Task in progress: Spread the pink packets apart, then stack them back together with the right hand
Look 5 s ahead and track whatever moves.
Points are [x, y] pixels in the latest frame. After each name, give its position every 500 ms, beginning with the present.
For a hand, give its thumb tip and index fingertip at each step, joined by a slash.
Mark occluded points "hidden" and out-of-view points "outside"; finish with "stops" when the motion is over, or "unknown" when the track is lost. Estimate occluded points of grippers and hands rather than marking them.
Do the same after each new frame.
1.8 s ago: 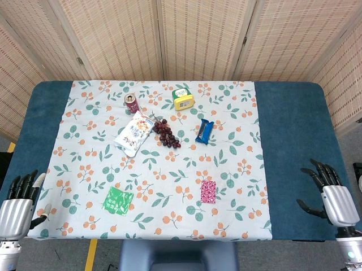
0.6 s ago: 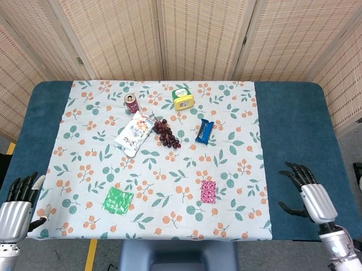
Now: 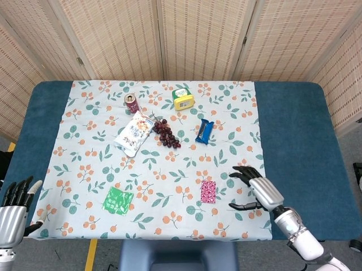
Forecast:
pink patterned packet: [208, 191] [208, 191] [208, 191] [210, 192] [215, 192] [234, 194] stops
pink patterned packet: [208, 192] [208, 192] [208, 192] [209, 192] [212, 192] [220, 193] [220, 193] [220, 193] [220, 193] [219, 187] [218, 179]
right robot hand: [229, 204]/[229, 176] [209, 210]/[213, 191] [204, 211]/[208, 191] [204, 211]/[207, 191] [207, 211]/[211, 191] [224, 212]/[229, 193] [224, 218]/[227, 197] [224, 219]/[222, 196] [226, 207]/[215, 182] [223, 200]/[214, 176] [220, 192]/[212, 167]

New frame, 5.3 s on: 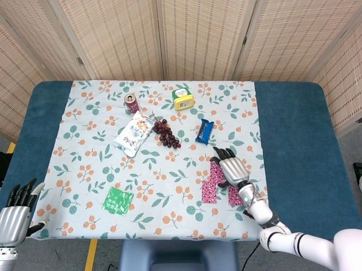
pink patterned packet: [209, 192] [209, 192] [209, 192] [209, 192] [209, 192] [209, 192] [209, 192] [209, 192] [212, 192] [222, 191] [237, 194]
right robot hand: [218, 185]/[210, 160] [216, 180]/[210, 155] [223, 182]/[216, 157] [225, 195]/[218, 168] [218, 205]/[210, 177] [213, 206]/[205, 180] [211, 206]/[204, 180] [211, 205]/[204, 180] [213, 205]/[207, 181] [224, 203]/[218, 180] [239, 206]/[235, 183]

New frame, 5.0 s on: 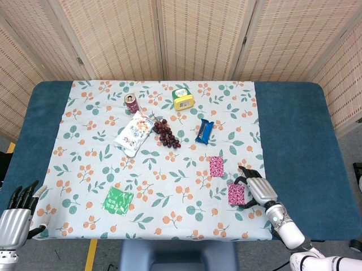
pink patterned packet: [217, 167] [217, 167] [217, 167] [217, 167] [217, 167] [217, 167] [217, 167] [217, 167] [221, 168] [235, 180] [238, 191]
left robot hand: [50, 215]/[46, 186] [49, 215]/[45, 186] [49, 215]/[45, 186] [48, 215]/[44, 187] [45, 215]/[40, 188] [43, 216]/[38, 188] [42, 216]/[37, 189] [42, 216]/[38, 189] [43, 215]/[38, 188] [45, 214]/[41, 186] [46, 214]/[42, 186]
right robot hand: [239, 206]/[235, 183] [237, 206]/[233, 181] [237, 206]/[232, 181] [235, 204]/[231, 177] [229, 186]/[225, 160] [222, 180]/[218, 155] [219, 179]/[215, 154] [217, 179]/[215, 156] [221, 179]/[219, 157] [236, 192]/[234, 169] [240, 204]/[237, 180]

